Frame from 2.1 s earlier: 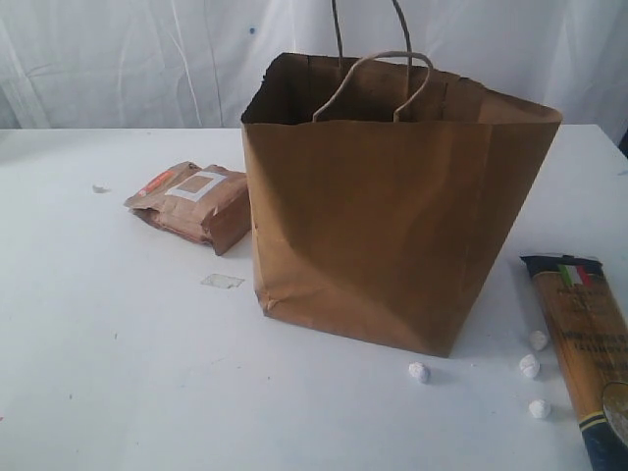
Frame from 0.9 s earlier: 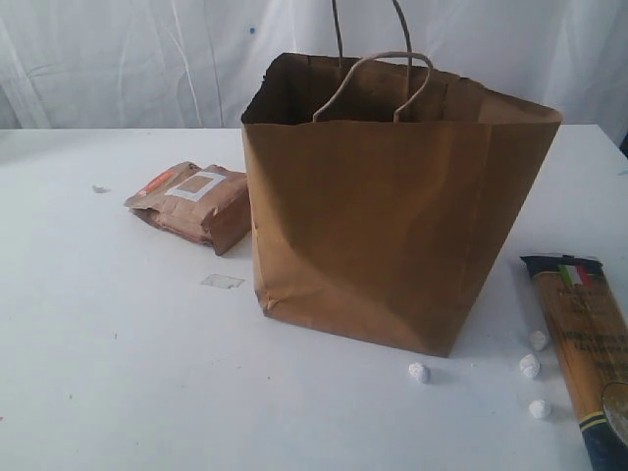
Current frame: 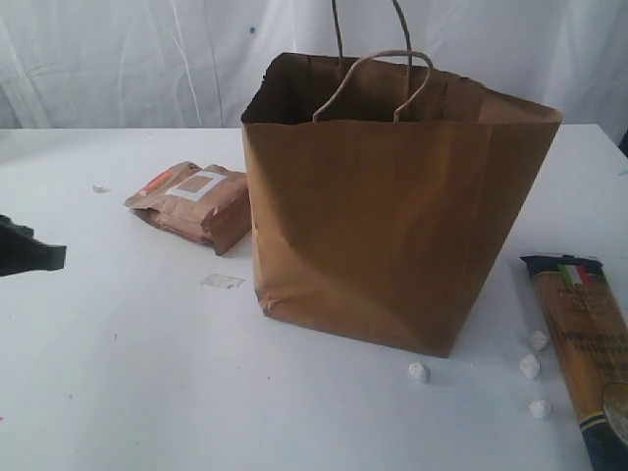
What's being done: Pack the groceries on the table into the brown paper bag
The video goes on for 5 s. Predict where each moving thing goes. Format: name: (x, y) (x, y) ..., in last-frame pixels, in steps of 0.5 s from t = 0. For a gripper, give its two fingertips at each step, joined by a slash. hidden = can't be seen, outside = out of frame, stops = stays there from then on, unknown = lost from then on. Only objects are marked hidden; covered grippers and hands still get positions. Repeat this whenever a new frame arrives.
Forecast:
brown pouch with white square label: (193, 204) (193, 204) (193, 204) (194, 204) (198, 205) (201, 202) (204, 200) (145, 179) (162, 88) (265, 21) (384, 22)
robot's left gripper: (52, 217)/(56, 217) (99, 113)/(103, 113) (143, 168)/(152, 172) (140, 162)/(195, 146) (166, 181)/(210, 149) (181, 163)/(194, 151) (165, 140)/(176, 137) (102, 97)/(115, 98) outside outside outside

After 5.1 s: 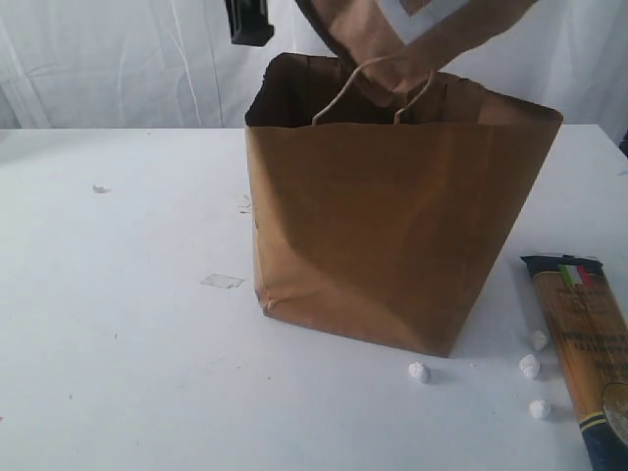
brown pouch with white square label: (407, 25) (400, 34) (393, 40) (393, 48) (395, 68) (384, 124) (376, 155) (372, 152) stops
robot's left gripper: outside outside outside outside outside outside outside/(316, 8) outside outside outside outside

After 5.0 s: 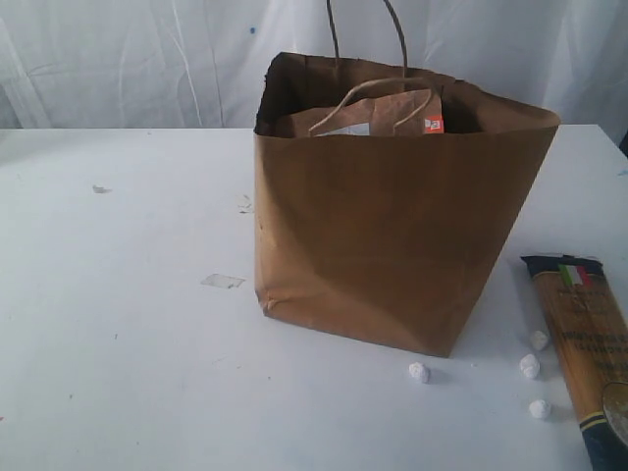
robot's right gripper: outside outside outside outside outside outside outside (569, 287)/(570, 287) (509, 376)/(528, 361) (449, 416)/(477, 396) (399, 423)/(424, 403)

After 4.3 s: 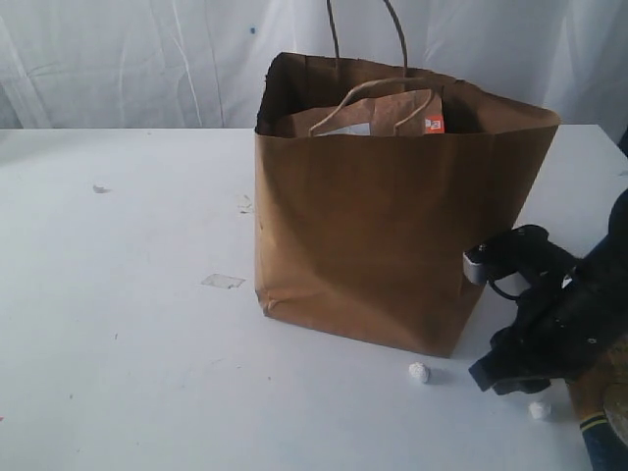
small white ball: (419, 372) (419, 372) (419, 372) hidden hidden (418, 404) (420, 422) (432, 313) (447, 171) (456, 86) hidden
robot's right gripper: (489, 383)/(519, 366) (409, 459)/(437, 434) (419, 387)/(451, 366) (394, 369)/(437, 347) (409, 379)/(425, 370) (415, 403)/(422, 399) (421, 439)/(426, 435) (451, 248)/(458, 244) (468, 6)/(475, 6) (448, 130)/(472, 121) outside

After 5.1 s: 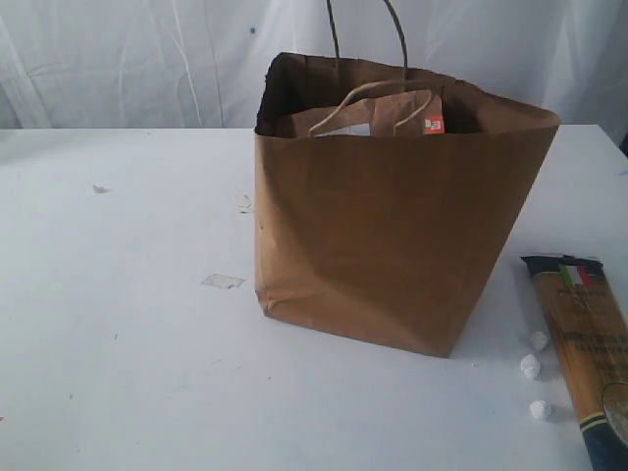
small white ball: (539, 340) (539, 340) (539, 340) (539, 340) hidden hidden hidden hidden hidden hidden (481, 53)
robot's right gripper: outside (591, 280)/(591, 280) (550, 343)/(550, 343) (535, 328)/(554, 328) (520, 336)/(544, 334) (526, 338)/(539, 337) (532, 310)/(538, 310) (572, 210)/(577, 210) outside (561, 25)/(565, 24) (457, 57)/(460, 55)

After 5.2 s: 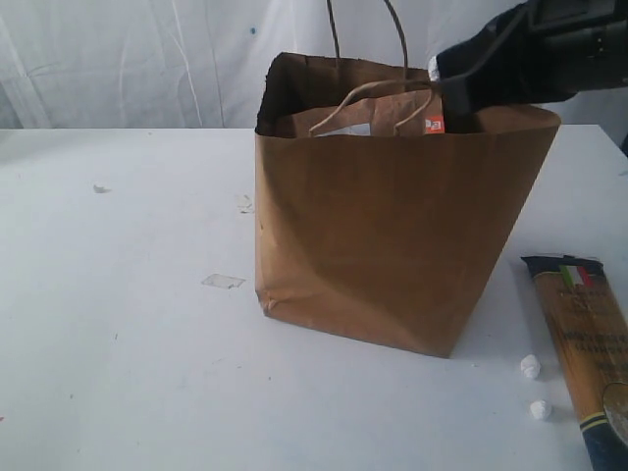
robot's right gripper: (432, 67)/(435, 66) (410, 97)/(435, 84) (472, 17)/(492, 7) outside (573, 304)/(573, 304) (514, 327)/(514, 327) (512, 357)/(532, 347) (499, 352)/(528, 339) (514, 368)/(544, 356) (509, 352)/(533, 345) (521, 353)/(524, 352)

